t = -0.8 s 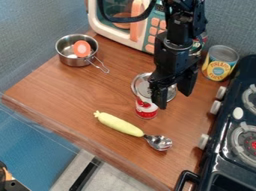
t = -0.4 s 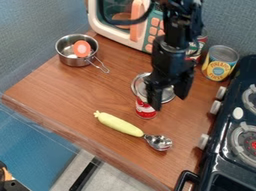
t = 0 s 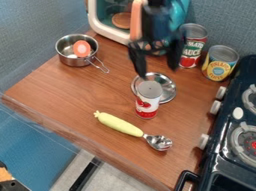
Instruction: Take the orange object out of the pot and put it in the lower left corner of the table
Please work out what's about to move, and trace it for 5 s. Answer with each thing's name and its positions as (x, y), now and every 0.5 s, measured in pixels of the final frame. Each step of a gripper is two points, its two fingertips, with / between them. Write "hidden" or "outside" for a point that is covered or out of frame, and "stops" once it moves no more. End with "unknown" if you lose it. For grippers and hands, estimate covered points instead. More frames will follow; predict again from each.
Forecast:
orange toy carrot piece: (82, 48) (82, 48) (82, 48) (82, 48) (82, 48) (82, 48) (80, 43) (77, 35) (75, 28) (71, 61) (71, 88)
black robot gripper: (143, 77)/(173, 70) (94, 47)/(123, 40) (46, 18)/(74, 11) (45, 27)/(73, 22) (59, 36)/(85, 31) (67, 45)/(93, 46) (67, 43)/(92, 44) (66, 38)/(89, 36) (64, 33)/(87, 28) (60, 67)/(84, 60) (60, 96)/(84, 88)

